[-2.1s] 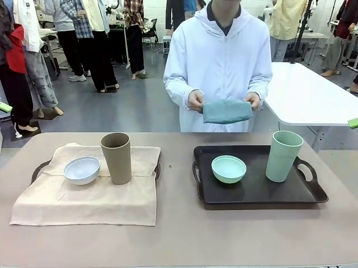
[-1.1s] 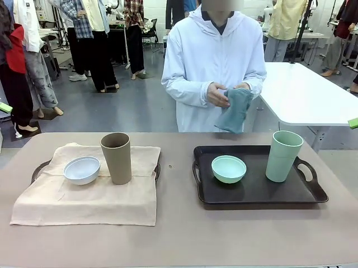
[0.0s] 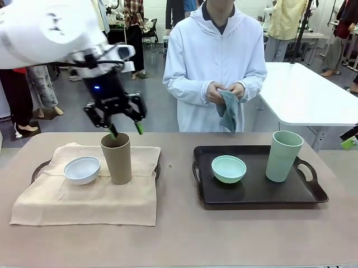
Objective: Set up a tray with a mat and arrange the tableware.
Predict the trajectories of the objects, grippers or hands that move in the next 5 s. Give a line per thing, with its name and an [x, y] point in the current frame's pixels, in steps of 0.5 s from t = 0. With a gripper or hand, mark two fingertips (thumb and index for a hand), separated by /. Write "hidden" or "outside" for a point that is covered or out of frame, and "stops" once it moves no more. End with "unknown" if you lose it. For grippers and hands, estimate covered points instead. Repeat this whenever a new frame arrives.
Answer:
teal cloth mat: [228, 110] [226, 110] [225, 110] [225, 109] [228, 106] [230, 103] [219, 101] [213, 101] [225, 104] [220, 104] [223, 105]
hand on the left: [226, 89]/[223, 99] [222, 90]/[220, 98] [219, 92]/[217, 98] [216, 92]/[214, 99] [200, 93]/[199, 99] [183, 94]/[185, 99] [198, 84]/[200, 89] [210, 76]/[213, 81] [214, 78]/[216, 83] [215, 78]/[218, 83] [222, 79]/[220, 84]
hand on the right: [227, 90]/[232, 93] [223, 90]/[228, 93] [224, 89]/[229, 93] [233, 88]/[237, 93] [254, 92]/[257, 97] [274, 96]/[277, 100] [251, 94]/[251, 98] [231, 89]/[230, 94] [225, 73]/[228, 80] [222, 77]/[227, 82] [225, 80]/[227, 85]
robot's left gripper: [143, 133]/[119, 137] [174, 132]/[150, 133] [173, 130]/[149, 131] [188, 141]/[165, 140] [206, 139]/[184, 137] [208, 139]/[187, 137] [211, 139]/[190, 138] [208, 148]/[188, 147] [212, 157]/[192, 156] [215, 158]/[196, 157] [215, 157]/[196, 156]
robot's right gripper: [343, 141]/[343, 148] [346, 149]/[348, 156] [345, 148]/[346, 156] [345, 153]/[354, 168] [338, 149]/[352, 167] [326, 143]/[340, 162] [320, 143]/[334, 161] [300, 144]/[310, 161] [289, 142]/[299, 159] [284, 141]/[293, 158] [284, 142]/[292, 158]

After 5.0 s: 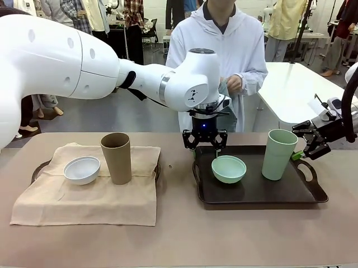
light green bowl: [229, 169] [229, 169] [229, 169] [229, 169] [229, 169] [230, 169] [233, 165] [232, 156] [244, 126] [249, 115] [248, 116]
tall light green cup: [279, 154] [275, 153] [271, 151] [268, 150] [268, 150] [268, 150] [270, 149] [280, 141] [306, 122] [317, 113] [318, 113]
teal cloth mat: [223, 105] [221, 105] [222, 105] [224, 105] [225, 105] [224, 106] [225, 107] [227, 98] [226, 81] [236, 89] [248, 123]
hand on the left: [222, 79]/[220, 84] [219, 79]/[220, 84] [220, 79]/[222, 85] [222, 79]/[223, 85] [221, 79]/[223, 84] [216, 76]/[218, 81] [201, 70]/[201, 76] [186, 60]/[185, 66] [179, 37]/[179, 43] [187, 50]/[184, 55] [197, 99]/[193, 104]
hand on the right: [225, 80]/[227, 85] [227, 81]/[228, 86] [231, 81]/[232, 86] [235, 82]/[236, 87] [234, 81]/[236, 87] [233, 78]/[234, 84] [248, 77]/[244, 82] [273, 59]/[270, 66] [281, 36]/[279, 43] [297, 47]/[296, 53] [317, 100]/[316, 106]
robot's left gripper: [215, 157]/[196, 156] [218, 161]/[199, 160] [219, 166]/[200, 165] [218, 168]/[199, 166] [218, 172]/[205, 171] [220, 171]/[210, 170] [218, 167]/[217, 167] [216, 159]/[215, 159] [228, 124]/[227, 125] [230, 117]/[228, 117] [229, 119]/[228, 119]
robot's right gripper: [284, 142]/[292, 158] [279, 144]/[288, 157] [270, 146]/[279, 157] [262, 148]/[272, 160] [259, 151]/[267, 160] [259, 153]/[263, 158] [260, 155]/[261, 157] [269, 140]/[278, 152] [297, 120]/[308, 137] [305, 109]/[315, 127] [304, 112]/[314, 129]

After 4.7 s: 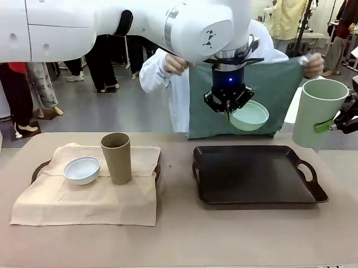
light green bowl: [248, 116] [248, 116] [248, 116] [248, 116] [248, 116] [248, 116] [248, 117] [244, 132] [236, 148] [233, 153] [230, 158]
tall light green cup: [318, 112] [318, 113] [318, 113] [318, 113] [318, 113] [318, 113] [318, 114] [306, 127] [296, 139] [292, 143] [285, 149]
teal cloth mat: [242, 99] [252, 140] [256, 160] [262, 186] stops
hand on the left: [193, 63]/[187, 67] [200, 123]/[197, 128] [204, 165]/[202, 169] [208, 169]/[202, 186] [195, 146]/[190, 149] [186, 133]/[185, 137] [179, 133]/[177, 138] outside outside outside outside
hand on the right: [305, 60]/[303, 65] [324, 127]/[324, 132] [336, 165]/[339, 169] [317, 171]/[328, 182] [284, 143]/[291, 146] [279, 132]/[282, 136] [259, 132]/[260, 136] outside outside outside outside
robot's left gripper: [229, 119]/[228, 119] [229, 119]/[228, 119] [229, 119]/[228, 119] [229, 119]/[228, 119] [229, 119]/[228, 119] [229, 119]/[228, 119] [229, 119]/[228, 119] [225, 139]/[224, 139] [219, 155]/[218, 156] [217, 158]/[216, 158] [214, 162]/[213, 162]
robot's right gripper: [304, 111]/[314, 129] [304, 112]/[314, 129] [304, 112]/[314, 129] [304, 112]/[314, 129] [304, 112]/[314, 129] [304, 112]/[314, 129] [304, 112]/[314, 129] [289, 127]/[303, 144] [279, 140]/[293, 155] [280, 141]/[293, 155] [272, 147]/[286, 161]

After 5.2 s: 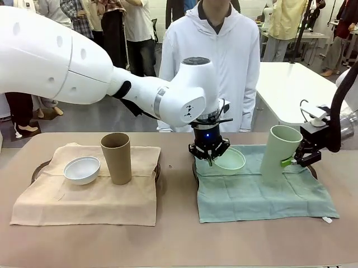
tall light green cup: [280, 152] [274, 157] stops
robot's left gripper: [213, 165]/[212, 165] [214, 169]/[212, 169] [222, 168]/[207, 171] [225, 162]/[202, 165] [226, 150]/[198, 151] [225, 129]/[194, 129] [220, 114]/[189, 114] [222, 117]/[190, 117] [221, 116]/[190, 117] [221, 117]/[190, 117] [210, 108]/[179, 112]
robot's right gripper: [268, 150]/[281, 164] [263, 156]/[275, 169] [264, 155]/[278, 171] [284, 151]/[296, 165] [305, 133]/[307, 145] [302, 127]/[289, 136] [328, 115]/[305, 127] [320, 117]/[299, 127] [320, 117]/[299, 127] [320, 117]/[298, 127] [333, 132]/[310, 140]

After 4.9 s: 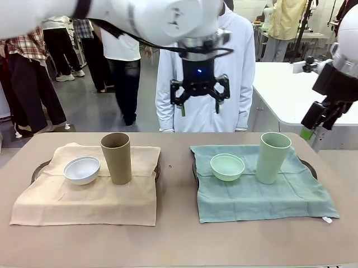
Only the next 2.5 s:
robot's left gripper: [216, 112]/[185, 115] [171, 104]/[139, 112] [103, 107]/[75, 122] [56, 106]/[34, 132] [46, 110]/[29, 139] [50, 110]/[36, 138]
robot's right gripper: [325, 128]/[304, 137] outside/[333, 130] outside/[341, 130] [354, 149]/[333, 139] [354, 155]/[336, 140] [357, 151]/[344, 134]

